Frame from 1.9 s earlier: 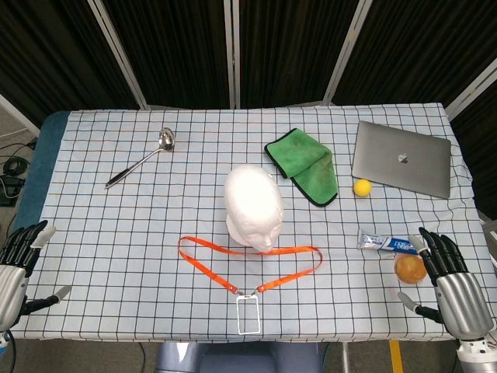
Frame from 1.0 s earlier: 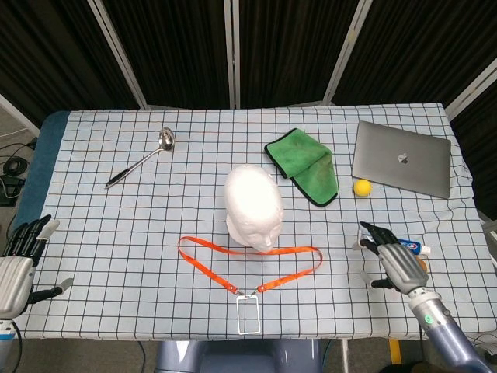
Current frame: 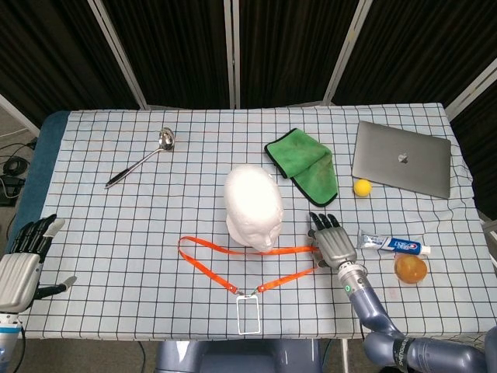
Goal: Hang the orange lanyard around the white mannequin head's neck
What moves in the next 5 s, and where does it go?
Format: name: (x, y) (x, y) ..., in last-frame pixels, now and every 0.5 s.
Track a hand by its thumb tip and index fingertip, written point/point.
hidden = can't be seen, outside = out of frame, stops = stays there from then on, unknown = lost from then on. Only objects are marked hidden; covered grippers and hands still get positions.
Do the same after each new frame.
orange lanyard with badge holder: (249, 274) (249, 274) (249, 275) (250, 276) (250, 277) (250, 277) (250, 278) (251, 279) (251, 283) (251, 285) (254, 271)
left robot hand: (75, 277)/(64, 221) (76, 278)/(65, 221) (79, 277)/(69, 220) (125, 255)/(129, 223) (179, 242)/(185, 226) (192, 241)/(196, 234) (191, 242)/(195, 239) (192, 244)/(196, 240) (192, 249)/(195, 246) (193, 249)/(196, 247) (194, 235)/(197, 232)
right robot hand: (315, 253)/(310, 240) (316, 253)/(313, 244) (316, 253)/(314, 247) (319, 260)/(316, 254) (318, 263)/(316, 258) (315, 263)/(313, 258) (315, 263)/(312, 258) (315, 265)/(312, 260) (315, 270)/(312, 267) (316, 269)/(313, 266) (312, 249)/(308, 246)

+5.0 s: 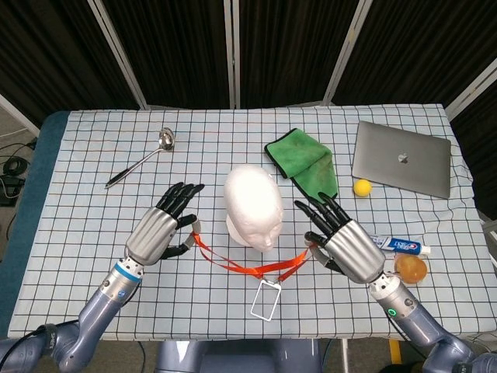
orange lanyard with badge holder: (254, 271) (256, 232) (255, 206) (249, 194) (241, 208) (238, 216) stops
left robot hand: (194, 235)/(197, 232) (190, 211)/(193, 207) (185, 186)/(187, 182) (184, 173)/(187, 155) (182, 190)/(172, 135) (162, 193)/(154, 133) (113, 228)/(106, 167) (95, 260)/(87, 202) stops
right robot hand: (312, 249)/(308, 246) (314, 208)/(311, 204) (320, 173)/(318, 169) (307, 150)/(304, 145) (315, 161)/(334, 97) (346, 178)/(361, 113) (391, 225)/(378, 188) (367, 275)/(342, 248) (314, 270)/(289, 249) (294, 263)/(276, 246) (290, 262)/(273, 250)

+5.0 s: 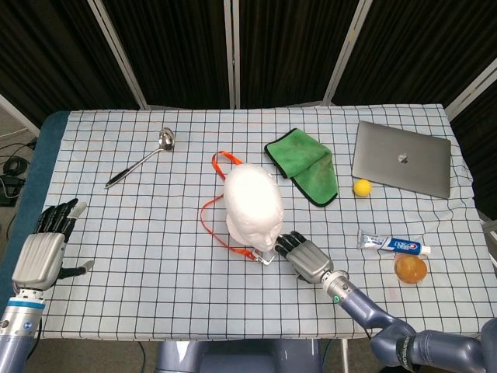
orange lanyard with badge holder: (238, 216) (238, 219) (243, 232) (247, 246) (248, 250) stops
right robot hand: (290, 262)/(273, 250) (291, 267)/(272, 253) (297, 286)/(280, 275) (296, 304)/(279, 299) (295, 304)/(278, 300) (293, 285)/(275, 277) (298, 287)/(287, 280) (304, 300)/(294, 291) (304, 310)/(292, 303) (300, 303)/(287, 298) (296, 299)/(284, 292)

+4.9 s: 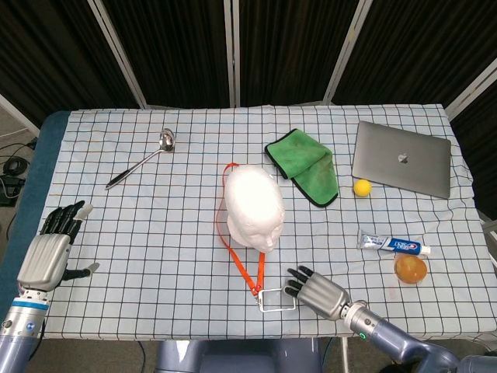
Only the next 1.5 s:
right robot hand: (296, 296)/(283, 288) (298, 308)/(285, 304) (301, 310)/(287, 305) (343, 286)/(322, 262)

